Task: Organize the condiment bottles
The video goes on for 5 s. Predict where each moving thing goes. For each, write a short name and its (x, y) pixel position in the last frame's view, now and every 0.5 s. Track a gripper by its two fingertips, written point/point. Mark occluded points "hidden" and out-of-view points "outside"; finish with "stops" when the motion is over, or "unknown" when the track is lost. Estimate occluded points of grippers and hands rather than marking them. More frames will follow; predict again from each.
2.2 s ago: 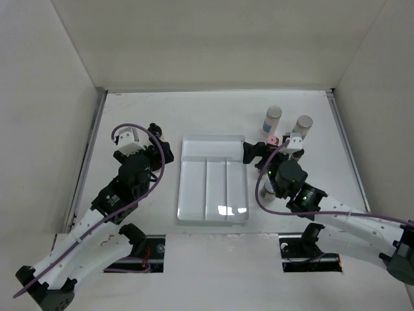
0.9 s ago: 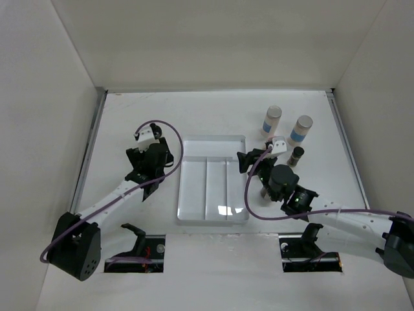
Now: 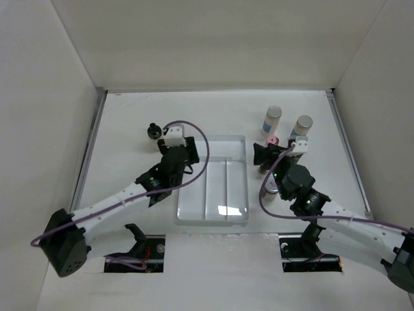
black-capped white spice bottle: (156, 137) (156, 137) (156, 137) (156, 137) hidden hidden hidden hidden hidden hidden (191, 143)
robot's left gripper: (177, 146)/(193, 145) (217, 133)/(232, 134) (210, 135)/(224, 136) (198, 135)/(221, 136) (150, 136)/(172, 128) (147, 136)/(164, 129) (160, 137)/(173, 134) (184, 140)/(197, 139) (182, 141)/(200, 140) (177, 143)/(200, 141) (165, 160)/(187, 158)
robot's right gripper: (255, 143)/(269, 143) (276, 137)/(288, 141) (274, 138)/(286, 142) (273, 138)/(286, 143) (269, 140)/(283, 144) (262, 143)/(277, 146) (261, 144)/(276, 147) (261, 144)/(276, 146) (265, 142)/(282, 147) (269, 134)/(289, 139) (265, 139)/(281, 142)

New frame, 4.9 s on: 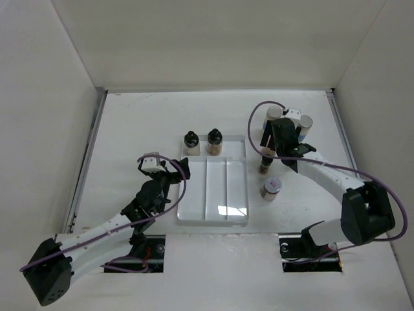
pink-capped bottle: (270, 146) (270, 144) (240, 135) (234, 145) stops
tall blue-label shaker: (272, 121) (272, 121) (272, 121) (272, 121) (272, 121) (270, 121) hidden hidden (197, 167) stops
robot's left gripper: (165, 160)/(186, 158) (168, 161)/(190, 158) (163, 160)/(185, 157) (163, 160)/(185, 157) (148, 159)/(168, 152) (142, 164)/(162, 154) (142, 163)/(161, 153) (136, 164)/(153, 151) stops
robot's right gripper: (266, 138)/(284, 142) (269, 135)/(281, 138) (240, 128)/(251, 128) (228, 138)/(245, 138) (267, 104)/(288, 110) (264, 112)/(278, 115) (259, 99)/(276, 100) (188, 154)/(203, 146) (183, 158)/(197, 152) (188, 158)/(206, 153) (232, 118)/(256, 119)

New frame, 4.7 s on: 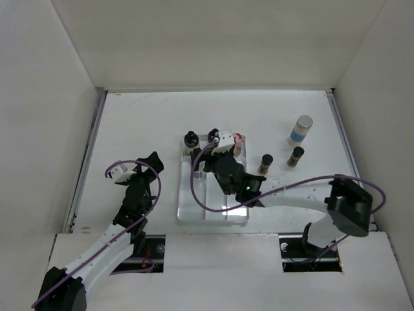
tall blue-label shaker: (300, 130) (300, 130) (300, 130) (301, 128) (260, 141) hidden hidden (189, 190) stops
robot's right gripper: (192, 151)/(214, 145) (303, 111)/(325, 122) (296, 120)/(316, 129) (297, 121)/(310, 128) (259, 116)/(276, 116) (185, 194)/(198, 182) (180, 189)/(194, 179) (182, 185)/(202, 173) (262, 154)/(284, 160) (263, 177)/(283, 182) (259, 180)/(275, 181)

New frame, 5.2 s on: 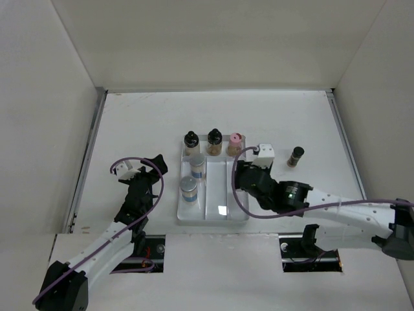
small dark spice bottle: hidden (265, 164) (265, 164) hidden (265, 164) (265, 164) (258, 163) (240, 161) (238, 165) stops
robot's right gripper: (235, 172)/(252, 171) (211, 158)/(226, 156) (206, 157)/(225, 154) (239, 142)/(260, 144) (258, 147)/(278, 151) (259, 152)/(276, 155) (259, 153)/(270, 154) (234, 151)/(244, 151) (229, 154)/(245, 154) (285, 131)/(305, 140) (291, 145)/(306, 152)

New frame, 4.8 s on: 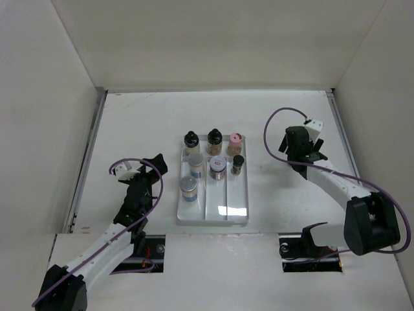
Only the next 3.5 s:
small dark spice bottle: hidden hidden (268, 167) hidden hidden (239, 196) stops
robot's left gripper: (143, 165)/(160, 154) (143, 165)/(160, 154) (147, 160)/(165, 149) (147, 159)/(168, 147) (147, 166)/(168, 156) (145, 168)/(167, 158) (139, 167)/(159, 155) (136, 169)/(156, 156)
robot's right gripper: (289, 145)/(307, 153) (291, 146)/(301, 151) (264, 162)/(274, 163) (236, 189)/(246, 187) (231, 191)/(245, 189) (236, 184)/(257, 181) (265, 162)/(285, 167) (273, 162)/(294, 169)

